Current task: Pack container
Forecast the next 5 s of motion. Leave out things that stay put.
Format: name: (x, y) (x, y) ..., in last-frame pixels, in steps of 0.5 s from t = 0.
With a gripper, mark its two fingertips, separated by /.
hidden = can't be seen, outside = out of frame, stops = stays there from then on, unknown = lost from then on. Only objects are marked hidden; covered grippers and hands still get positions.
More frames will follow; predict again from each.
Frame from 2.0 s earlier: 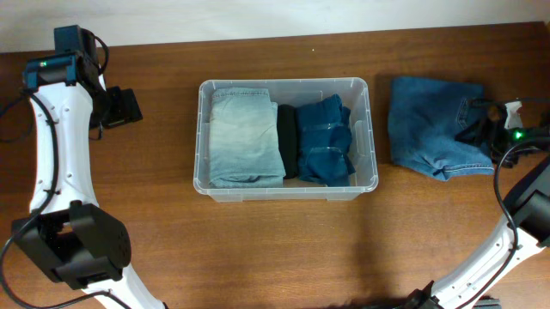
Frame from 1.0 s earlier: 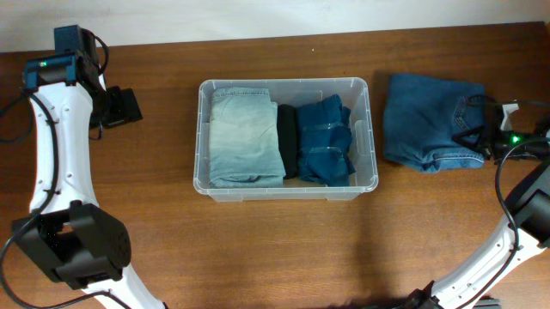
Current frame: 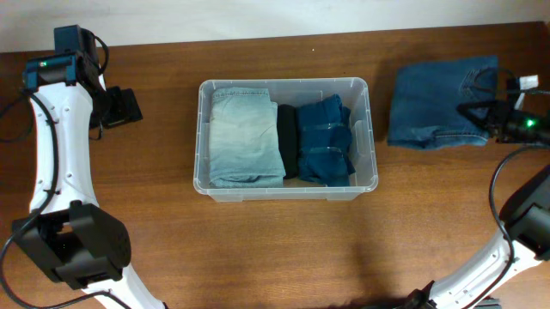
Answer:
folded dark blue jeans: (442, 103) (433, 67) (374, 70) (330, 83) (303, 87) (279, 107) (291, 117) (305, 123) (316, 125) (322, 125) (323, 126)
robot's right gripper: (459, 106)/(460, 107) (472, 77)/(472, 78) (370, 78)/(371, 78) (333, 95)/(335, 95) (301, 94)/(303, 94) (291, 117)/(292, 116) (319, 128)/(321, 128) (338, 133)/(340, 133) (346, 138)/(354, 137) (334, 133)/(370, 128) (335, 99)/(369, 92)

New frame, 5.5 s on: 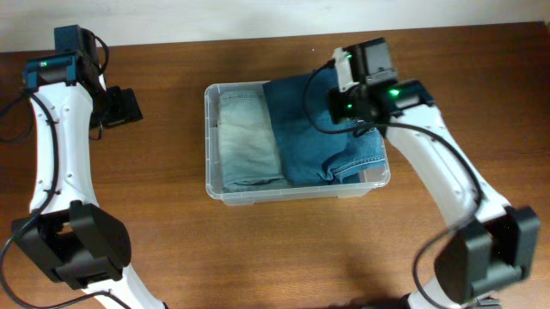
robot's right gripper: (329, 103)/(345, 98) (310, 117)/(318, 114) (318, 103)/(321, 102) (361, 80)/(361, 80) (350, 91)/(350, 91) (350, 102)/(350, 102) (362, 124)/(362, 124) (355, 146)/(355, 146) (349, 113)/(349, 113) (295, 84)/(295, 84) (282, 106)/(282, 106)

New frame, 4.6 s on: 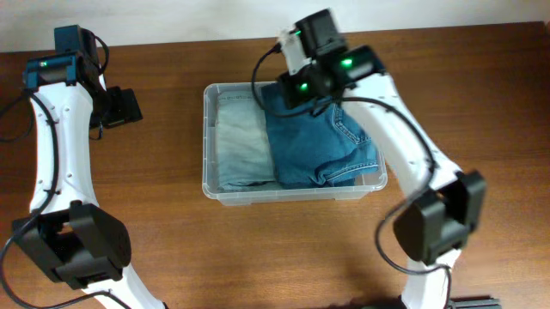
robot's right gripper: (284, 92)/(284, 92) (283, 106)/(283, 106) (328, 79)/(328, 79) (332, 87)/(332, 87) (338, 90)/(338, 90) (340, 95)/(340, 95) (344, 72)/(361, 68) (349, 58)/(398, 49) (377, 92)/(429, 68) (378, 88)/(432, 66) (462, 211)/(533, 176)

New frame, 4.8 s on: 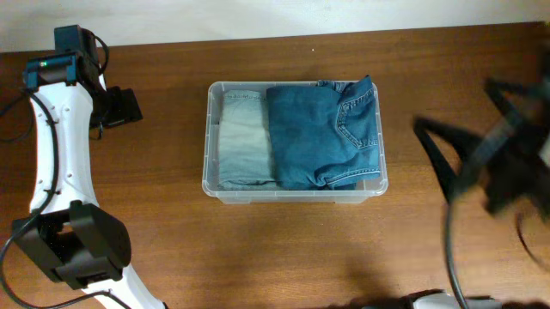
robot's left gripper: (87, 133)/(132, 119) (87, 133)/(132, 119) (87, 133)/(132, 119) (87, 133)/(132, 119) (87, 133)/(132, 119) (87, 133)/(132, 119) (87, 133)/(132, 119) (87, 133)/(132, 119) (87, 133)/(132, 119) (86, 132)/(131, 118) (64, 116)/(123, 99)
robot's right gripper: (422, 132)/(486, 101) (457, 267)/(524, 238) (419, 243)/(477, 222) (386, 198)/(436, 182) (371, 185)/(416, 172) (379, 182)/(423, 176) (375, 187)/(419, 181) stops

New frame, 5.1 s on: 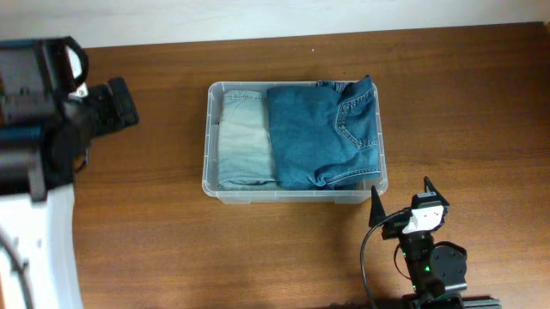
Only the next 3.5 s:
robot's left gripper: (65, 116)/(125, 100) (79, 195)/(141, 180) (118, 219)/(168, 208) (142, 201)/(186, 196) (143, 202)/(189, 201) stops

